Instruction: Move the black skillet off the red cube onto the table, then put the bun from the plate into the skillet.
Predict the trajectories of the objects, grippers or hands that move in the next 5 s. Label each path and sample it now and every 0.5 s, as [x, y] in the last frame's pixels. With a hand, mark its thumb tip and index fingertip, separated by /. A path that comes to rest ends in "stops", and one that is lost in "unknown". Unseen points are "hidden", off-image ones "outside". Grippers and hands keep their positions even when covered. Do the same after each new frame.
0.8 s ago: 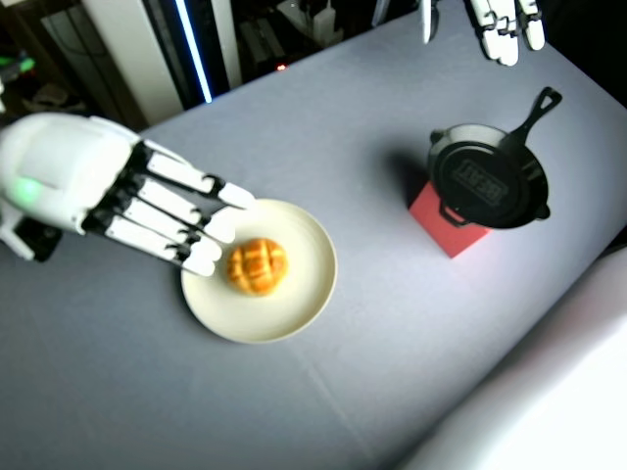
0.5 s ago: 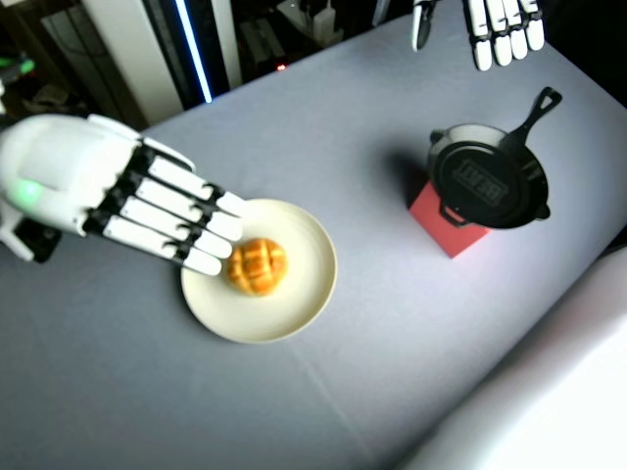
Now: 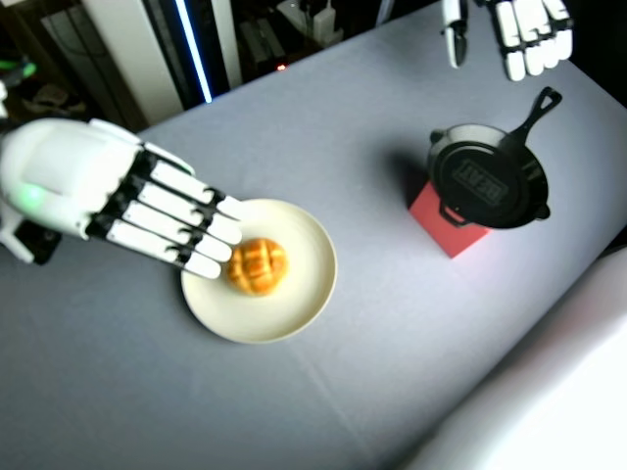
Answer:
black skillet: [491, 171] [491, 171] [491, 171] [491, 171] [491, 171] [490, 171] [492, 173] [492, 160] [458, 117] [424, 103] [396, 110]
left robot hand: [193, 174]/[244, 211] [194, 176]/[246, 211] [195, 182]/[246, 216] [195, 187]/[246, 221] [194, 190]/[244, 225] stops
right robot hand: [456, 67]/[516, 79] [482, 97]/[566, 111] [492, 115]/[570, 143] [501, 131]/[566, 169] [503, 135]/[541, 163] [504, 133]/[530, 153] [504, 129]/[523, 145] [501, 113]/[523, 131] [482, 80]/[504, 101] [461, 69]/[478, 92] [440, 75]/[451, 99]

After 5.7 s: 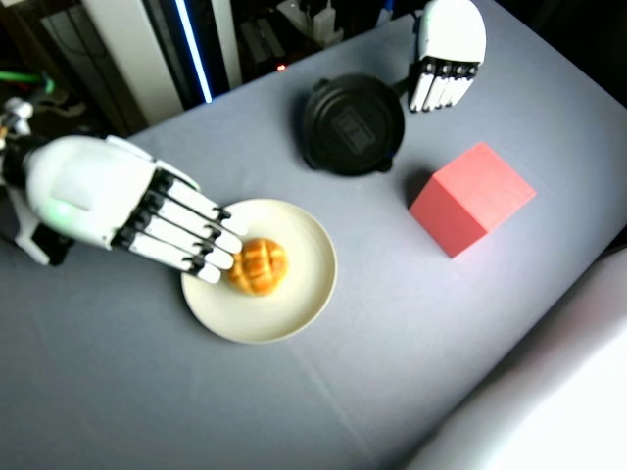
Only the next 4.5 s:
black skillet: [358, 121] [360, 133] [362, 141] stops
golden bun: [257, 266] [257, 266] [257, 266] [257, 266] [266, 247] [281, 215] [299, 189] [322, 172] [345, 155] [359, 145]
left robot hand: [199, 191]/[247, 229] [200, 190]/[248, 228] [208, 203]/[258, 235] [232, 232]/[284, 255] [255, 226]/[304, 237] [272, 194]/[316, 190] [294, 166]/[334, 154] [324, 145]/[361, 131] [354, 123]/[388, 109] [372, 111]/[404, 96]
right robot hand: [411, 83]/[414, 110] [398, 89]/[414, 122] [392, 77]/[427, 111] [394, 59]/[443, 85] [397, 54]/[450, 73] [400, 54]/[455, 71] [403, 50]/[461, 67] [408, 40]/[470, 62] [412, 30]/[479, 56] [414, 23]/[484, 53]

